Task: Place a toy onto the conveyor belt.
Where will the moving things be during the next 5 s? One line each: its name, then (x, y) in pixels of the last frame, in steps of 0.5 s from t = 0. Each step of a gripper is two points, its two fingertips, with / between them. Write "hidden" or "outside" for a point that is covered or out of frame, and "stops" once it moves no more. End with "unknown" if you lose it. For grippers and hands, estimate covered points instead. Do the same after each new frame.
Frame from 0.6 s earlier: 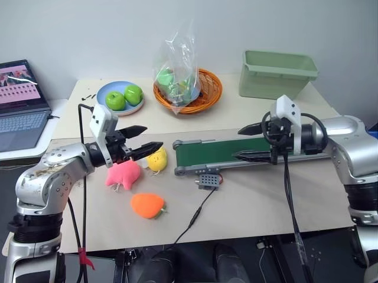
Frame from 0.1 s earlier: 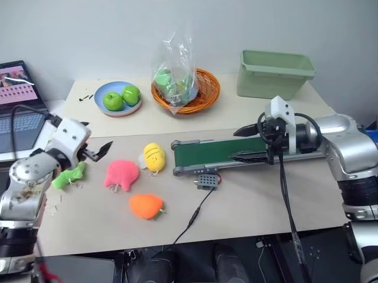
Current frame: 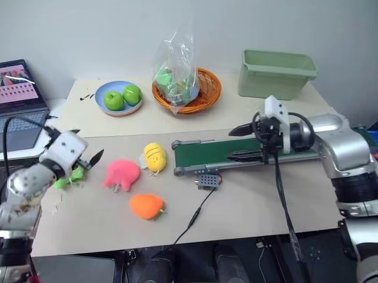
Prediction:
green plush toy: (66, 173) (66, 173) (66, 173) (66, 173) (58, 159) (49, 144) (85, 137) (133, 144) (180, 151) (194, 154) (225, 152)
left gripper: (80, 130)/(104, 149) (73, 152)/(86, 158) (65, 175)/(68, 168) (58, 191)/(54, 173) (52, 172)/(49, 161) (46, 154)/(44, 149) (83, 144)/(82, 142) (130, 148)/(128, 148) (177, 152)/(174, 154) (188, 154)/(184, 157) (182, 140)/(179, 163)
right gripper: (228, 134)/(225, 157) (223, 134)/(222, 157) (218, 133)/(219, 157) (217, 131)/(220, 156) (219, 132)/(221, 156) (221, 132)/(221, 156) (223, 133)/(222, 157) (228, 135)/(225, 160) (232, 137)/(227, 163) (235, 139)/(230, 163) (237, 134)/(232, 159)

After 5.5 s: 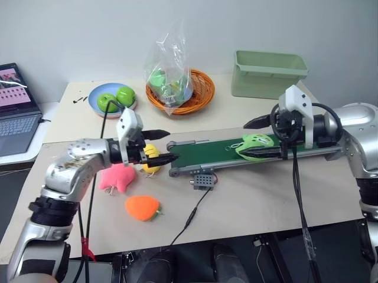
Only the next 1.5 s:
left gripper: (170, 133)/(180, 156) (164, 128)/(175, 149) (159, 125)/(172, 144) (157, 124)/(171, 143)
right gripper: (243, 127)/(239, 152) (237, 128)/(234, 152) (231, 128)/(227, 151) (229, 128)/(224, 151)

